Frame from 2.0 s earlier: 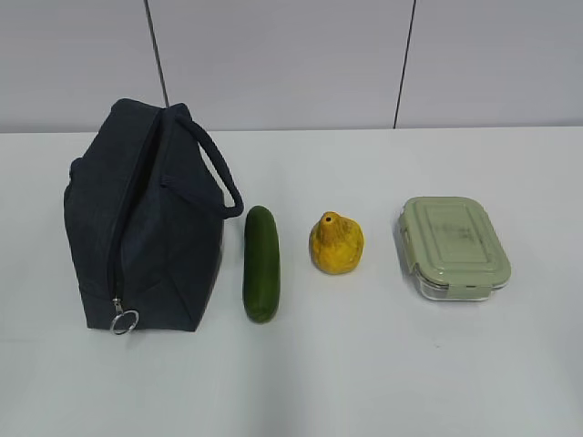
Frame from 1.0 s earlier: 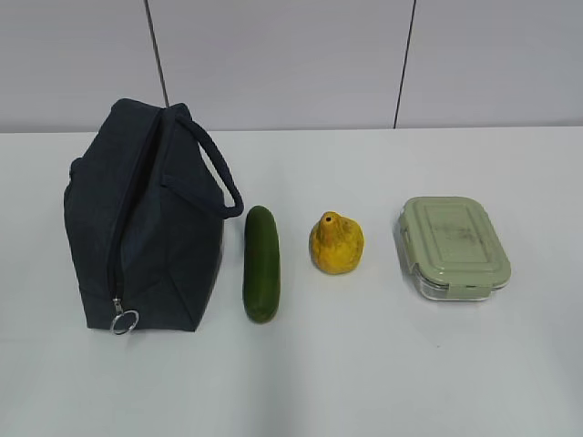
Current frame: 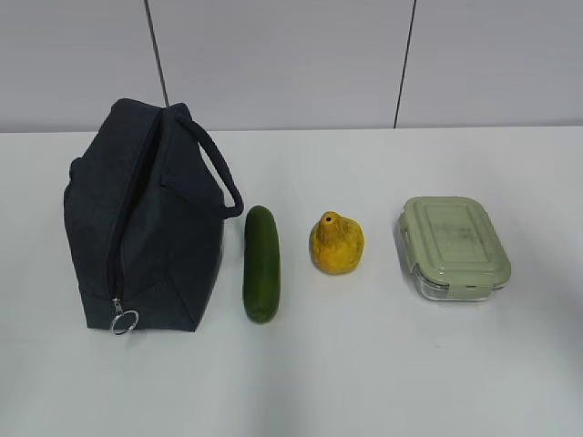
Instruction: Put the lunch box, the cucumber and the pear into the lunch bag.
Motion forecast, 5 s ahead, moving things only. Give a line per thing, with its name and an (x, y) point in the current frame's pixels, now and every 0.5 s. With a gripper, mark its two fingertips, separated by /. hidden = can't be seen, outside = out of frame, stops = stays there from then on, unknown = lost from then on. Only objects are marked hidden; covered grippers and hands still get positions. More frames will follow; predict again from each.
robot's right gripper: outside (504, 112)/(554, 113) (494, 115)/(542, 109) (516, 163)/(564, 153) (537, 183)/(577, 183) (504, 188)/(542, 195) (492, 189)/(529, 200) (482, 220)/(515, 232) (476, 235)/(508, 248) (470, 228)/(499, 241) (470, 216)/(498, 229)

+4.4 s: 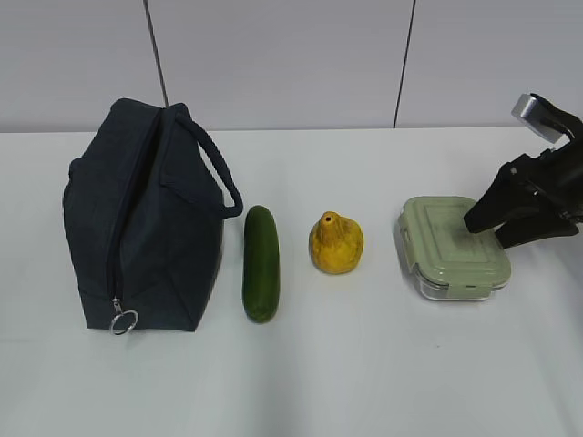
robot's right gripper: (470, 229)/(499, 242) (470, 228)/(499, 242) (486, 221)/(518, 232) (493, 224)/(527, 233) (485, 231)/(512, 243) (479, 235)/(504, 249) (470, 238)/(493, 253) (464, 237)/(485, 253) (465, 239)/(485, 254) (465, 239)/(485, 253) (467, 239)/(482, 251)

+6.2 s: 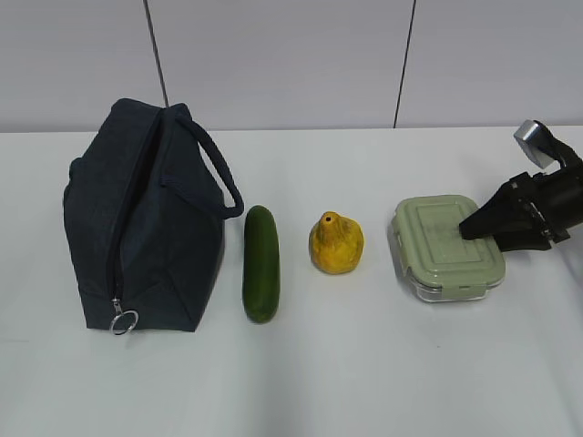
dark navy lunch bag: (146, 220) (146, 220) (146, 220) (146, 220) (146, 220) (146, 220) (145, 220) (144, 220) (145, 220) (150, 220) (161, 221)
robot's left gripper: outside outside outside outside outside outside (24, 146)/(49, 141) (68, 185)/(96, 180) (80, 193)/(88, 192) (106, 190)/(106, 190) (106, 186)/(106, 186)
robot's right gripper: (467, 239)/(482, 250) (465, 237)/(480, 248) (465, 236)/(479, 247) (465, 235)/(479, 247) (464, 235)/(479, 247) (464, 235)/(479, 247) (464, 234)/(478, 246) (464, 234)/(478, 246) (464, 234)/(478, 246) (463, 233)/(478, 245) (460, 226)/(474, 238)

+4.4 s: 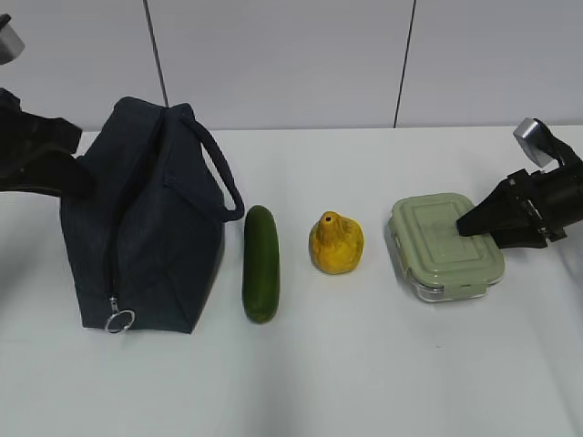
dark navy lunch bag: (146, 220) (162, 220) (159, 221) (153, 213) (147, 205) (145, 201) stops
lunch box with green lid: (446, 246) (445, 245) (444, 242) (444, 242) (444, 242) (446, 240) (447, 239) (446, 238) (442, 237) (436, 237) (430, 237)
robot's left gripper: (92, 192)/(92, 192) (109, 183)/(109, 183) (107, 183)/(107, 183) (90, 168)/(90, 168) (94, 153)/(95, 153) (101, 151)/(102, 151) stops
robot's right gripper: (464, 234)/(478, 246) (461, 229)/(475, 242) (460, 225)/(474, 238) (460, 225)/(474, 238) (460, 224)/(474, 238) (461, 221)/(476, 235) (462, 218)/(478, 232) (462, 218)/(478, 233) (449, 221)/(465, 236) (446, 218)/(462, 233) (448, 208)/(463, 223)

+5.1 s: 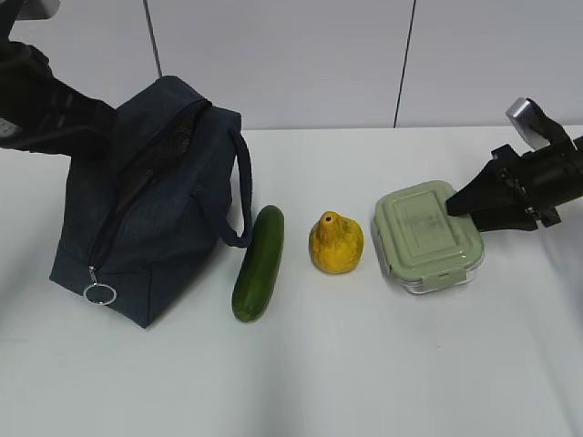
lunch box with green lid: (428, 237) (426, 242) (424, 245) (421, 245) (418, 246) (414, 246) (414, 244) (416, 231) (419, 219) (419, 199) (418, 174)
robot's left gripper: (105, 152)/(106, 152) (105, 152)/(105, 152) (105, 152)/(105, 152) (105, 152)/(105, 152) (105, 152)/(105, 152) (105, 152)/(105, 152) (105, 152)/(105, 152) (105, 153)/(105, 153) (105, 153)/(105, 153) (109, 152)/(110, 152) (121, 158)/(122, 158)
robot's right gripper: (449, 212)/(465, 226) (453, 224)/(469, 237) (453, 229)/(477, 245) (434, 244)/(457, 260) (434, 242)/(451, 255) (434, 242)/(448, 253) (434, 241)/(448, 252) (439, 232)/(454, 241) (439, 214)/(454, 224) (438, 193)/(452, 205) (438, 162)/(452, 175)

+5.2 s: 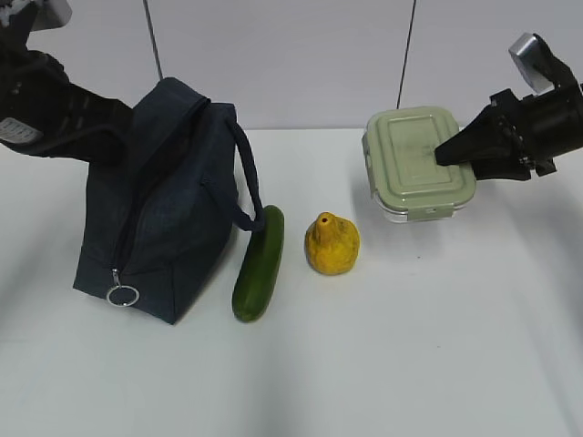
dark navy lunch bag: (161, 200) (171, 199) (180, 199) (184, 198) (185, 198) (190, 198) (192, 198) (185, 196) (182, 192) stops
lunch box with green lid: (418, 164) (399, 147) (381, 130) (344, 103) (302, 73) (269, 64) (249, 76) (249, 121) (256, 153) (261, 165) (257, 163)
robot's left gripper: (122, 157)/(122, 157) (148, 154)/(148, 154) (148, 153)/(148, 153) (148, 151)/(149, 151) (149, 149)/(150, 149) (158, 146)/(159, 146) (162, 145)/(162, 145) (162, 145)/(163, 145) (163, 139)/(163, 139) (167, 136)/(168, 136) (172, 134)/(173, 134)
robot's right gripper: (438, 159)/(453, 172) (441, 141)/(455, 155) (411, 122)/(426, 135) (390, 83)/(403, 101) (331, 55)/(345, 75) (287, 57)/(305, 76) (258, 76)/(278, 94) (262, 103)/(284, 116) (274, 147)/(296, 156) (280, 167)/(302, 175) (271, 149)/(293, 161)

